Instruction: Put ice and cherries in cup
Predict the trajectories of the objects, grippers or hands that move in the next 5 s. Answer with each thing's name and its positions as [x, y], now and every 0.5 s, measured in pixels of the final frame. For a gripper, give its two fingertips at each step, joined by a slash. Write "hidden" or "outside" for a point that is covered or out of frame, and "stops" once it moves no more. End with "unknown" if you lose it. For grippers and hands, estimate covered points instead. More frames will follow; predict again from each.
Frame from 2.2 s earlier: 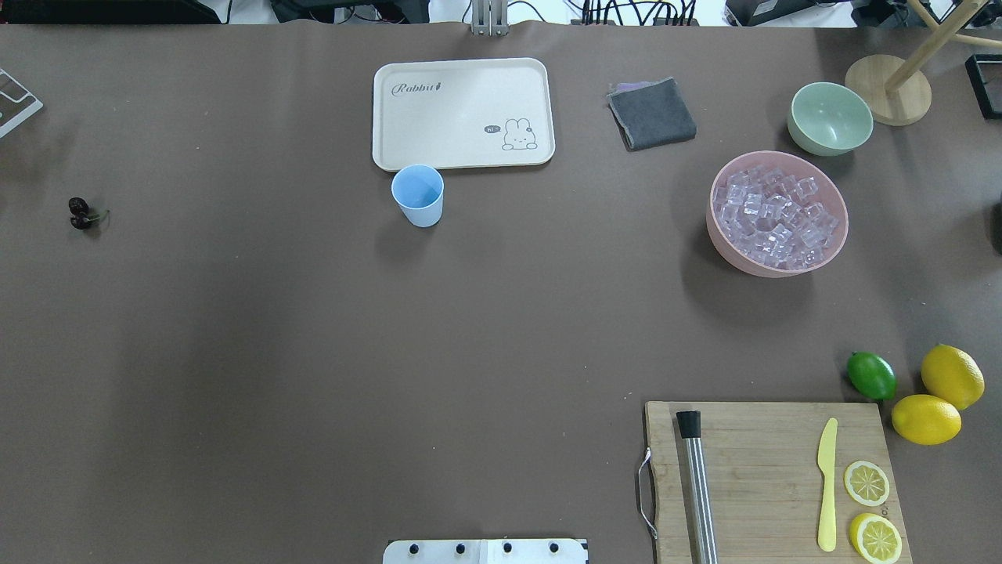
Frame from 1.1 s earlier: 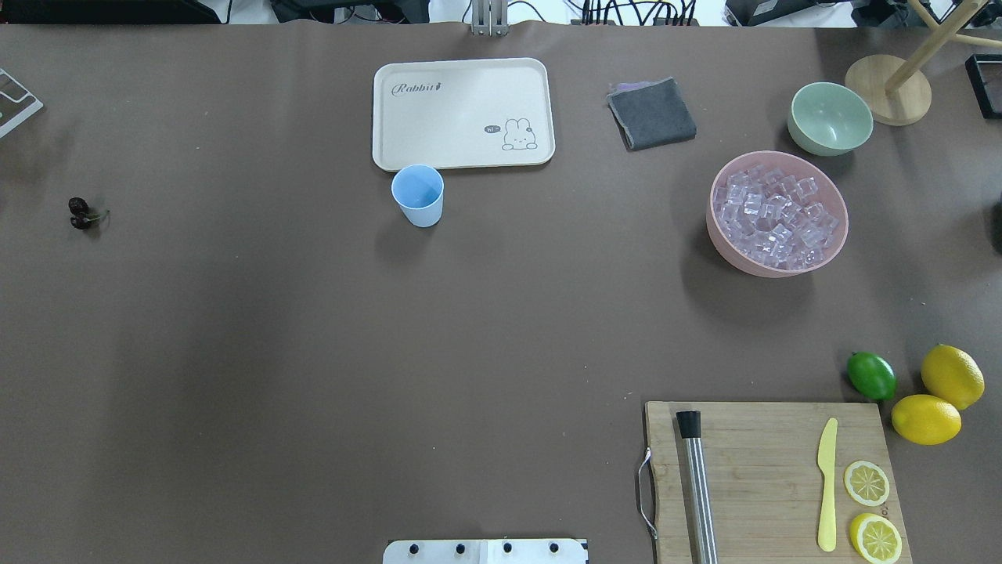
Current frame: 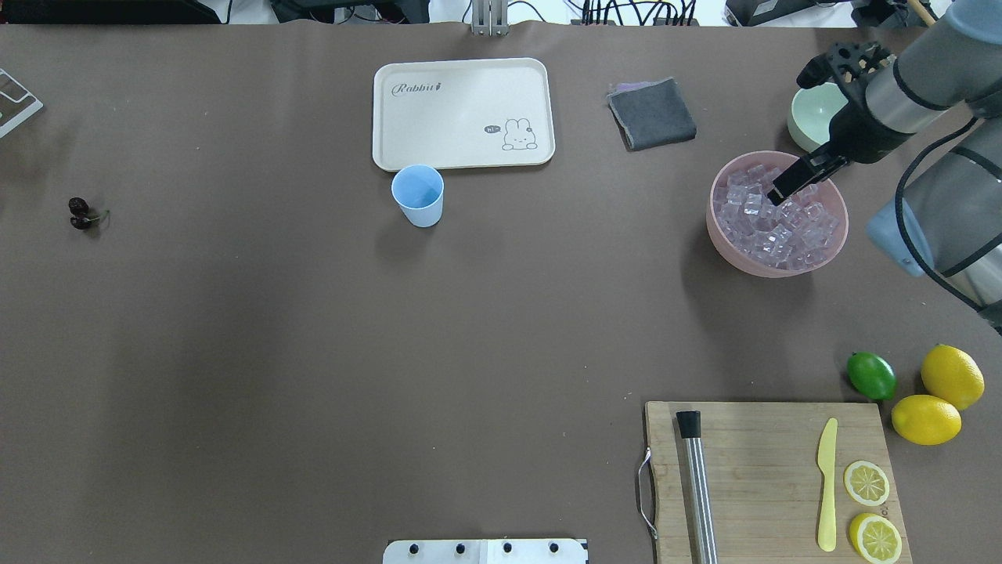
clear ice cube: [778, 233] [778, 233] [778, 233] [778, 233] [782, 230] [769, 199] [650, 167] [523, 163] [431, 172] [414, 177] [417, 191]
robot's right gripper: [772, 199]/[815, 177] [745, 227]/[787, 202] [755, 239]/[793, 215] [763, 239]/[788, 224] [774, 237]/[785, 231] [770, 209]/[781, 204] [654, 161]/[667, 157] [488, 167]/[502, 165] [423, 172]/[438, 171] [408, 175]/[422, 175] [401, 170]/[424, 171]

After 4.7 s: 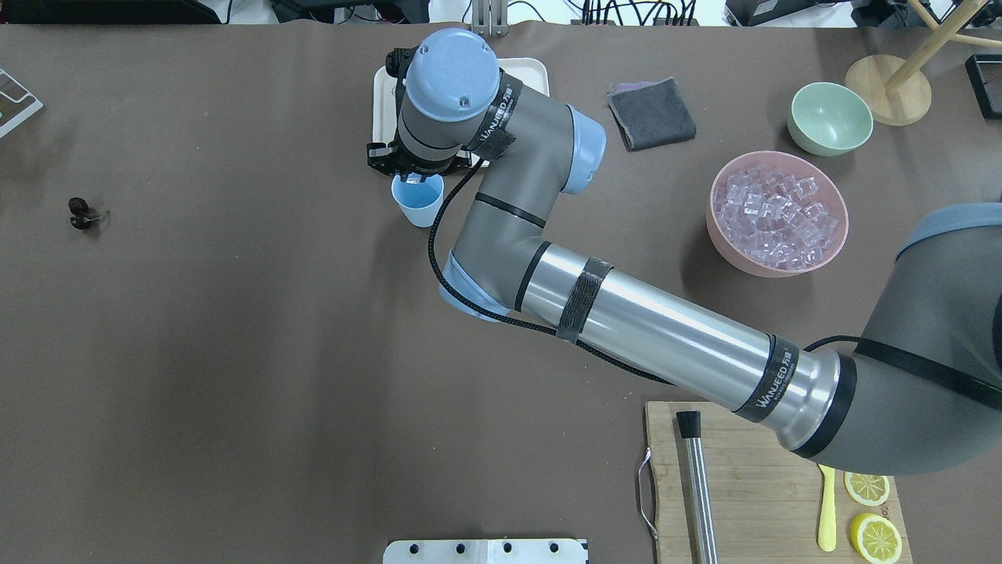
clear ice cube: [413, 179] [420, 201] stops
clear ice cube: [766, 221] [766, 221] [766, 221] [766, 221] [766, 221] [766, 221] [766, 221] [764, 220] [761, 218] [764, 211] [770, 201]
robot's right gripper: [406, 174]/[421, 174] [395, 168]/[439, 169] [477, 144]/[531, 141] [642, 132]/[687, 120] [719, 168]/[756, 148] [726, 219]/[760, 195] [745, 214]/[775, 189] [749, 218]/[778, 192] [747, 224]/[773, 201] [756, 216]/[770, 203] [762, 203]/[777, 190]

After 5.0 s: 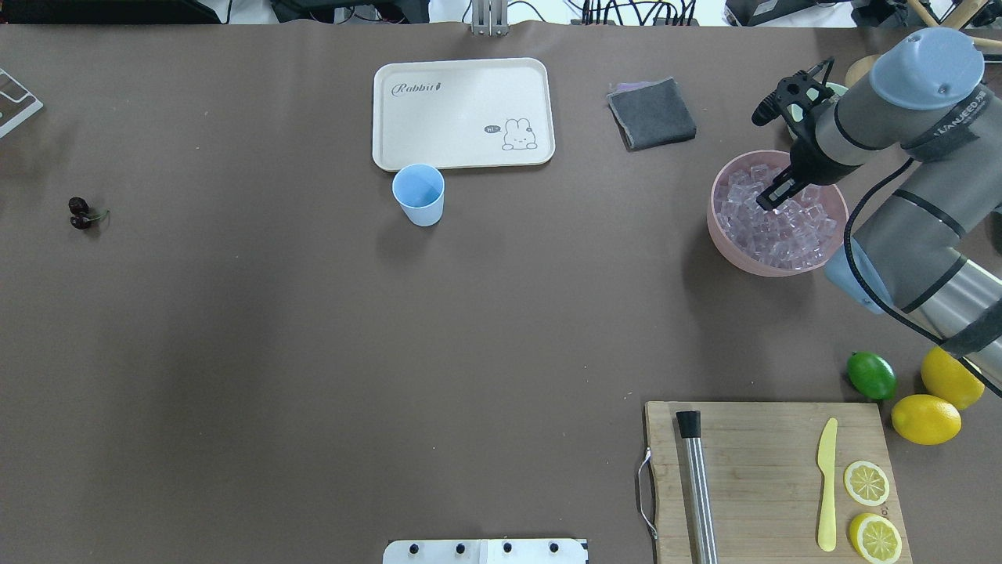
clear ice cube: [770, 201] [717, 189] [557, 192] [462, 178] [425, 173] [422, 177] [424, 185] [425, 194] stops
robot's right gripper: [762, 203]/[777, 190] [716, 194]/[733, 183] [536, 194]/[557, 186] [432, 180]/[454, 174] [413, 169]/[435, 163] [405, 169]/[426, 164] [399, 172]/[437, 161] [475, 158]/[530, 142] [660, 149]/[710, 123] [745, 189]/[790, 157] [750, 205]/[794, 173]

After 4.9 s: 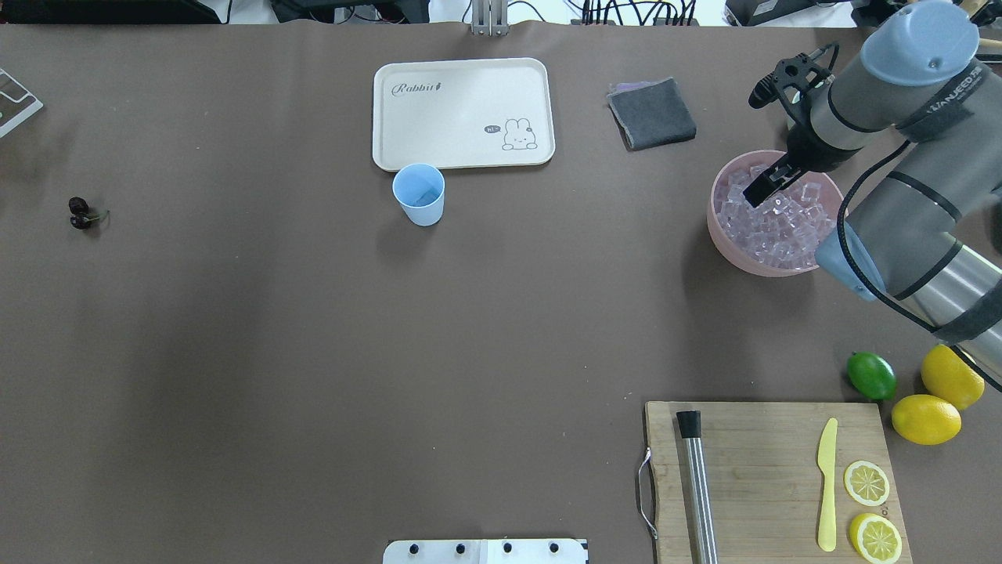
clear ice cube: [756, 208] [756, 209] [758, 211] [761, 209] [764, 204] [749, 191] [681, 169] [584, 165] [483, 164] [418, 170] hidden
robot's right gripper: [752, 202]/[796, 170] [743, 212]/[784, 181] [748, 219]/[786, 190] [751, 214]/[776, 195] [755, 210]/[768, 199] [760, 190]/[773, 181] [679, 176]/[695, 168] [488, 164]/[506, 159] [420, 156]/[438, 153] [411, 169]/[429, 166] [408, 180]/[426, 177]

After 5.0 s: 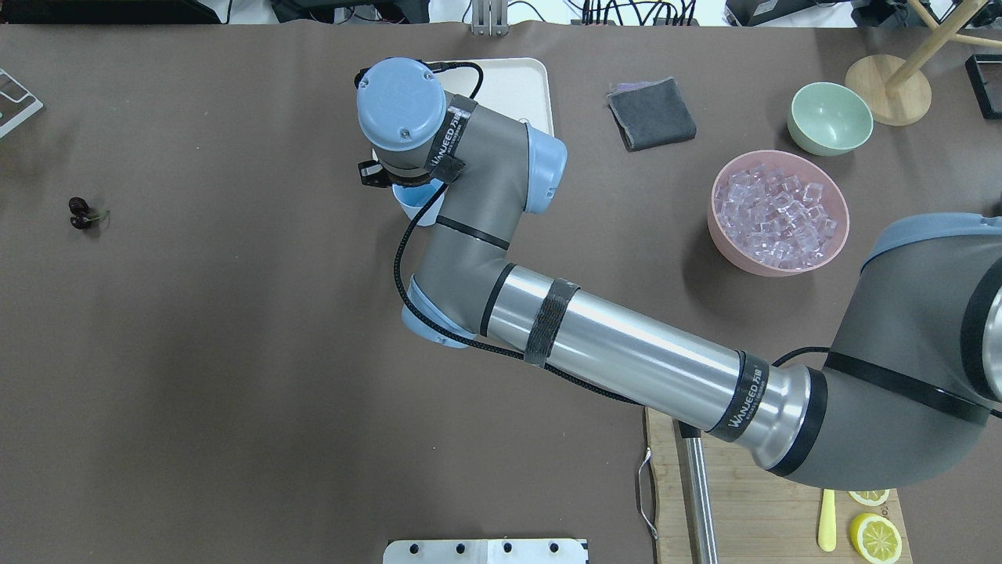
pair of dark cherries: [83, 213] [83, 213] [83, 213] [83, 213] [83, 213] [83, 213] [85, 212] [106, 189] [176, 165] [285, 153] [381, 150]
robot's left gripper: outside outside outside [15, 158]/[65, 170] [54, 186]/[100, 201] [63, 202]/[107, 217] [76, 214]/[96, 220] [91, 197]/[101, 199] [156, 131]/[168, 132] [291, 114]/[301, 113] [404, 149]/[414, 147]
robot's right gripper: [408, 180]/[426, 177] [396, 176]/[440, 167] [500, 122]/[559, 111] [772, 80]/[823, 63] [964, 123]/outside outside outside outside outside outside outside

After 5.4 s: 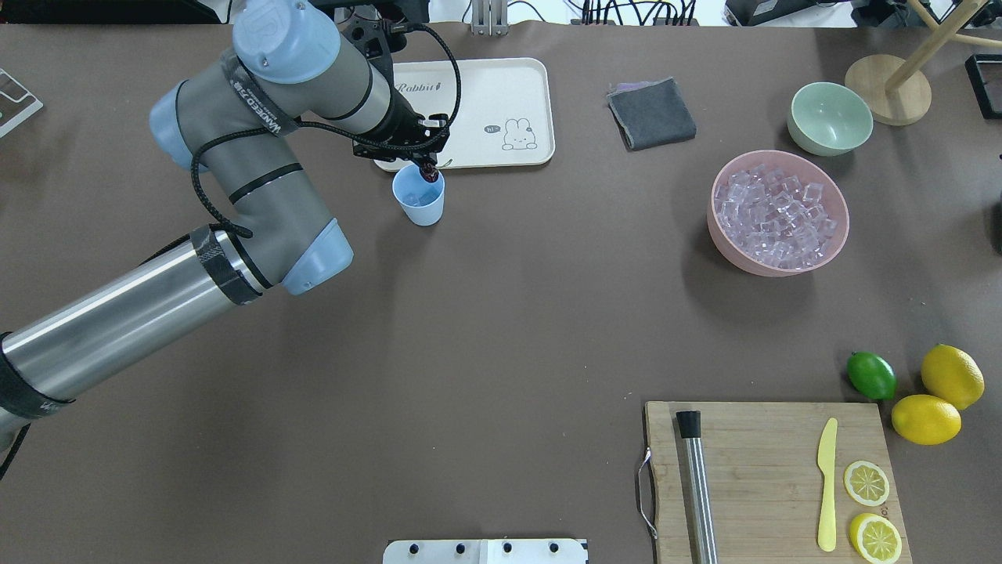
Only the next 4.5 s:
pair of dark cherries: [431, 169] [425, 175] [423, 195] stops
robot's left gripper: [426, 161]/[436, 159] [414, 170]/[425, 168] [381, 157]/[426, 147] [197, 121]/[252, 115] outside outside outside outside outside outside
robot's right gripper: outside outside [1000, 161]/outside [1000, 163]/outside outside outside [999, 149]/outside [989, 127]/outside [1000, 134]/outside outside

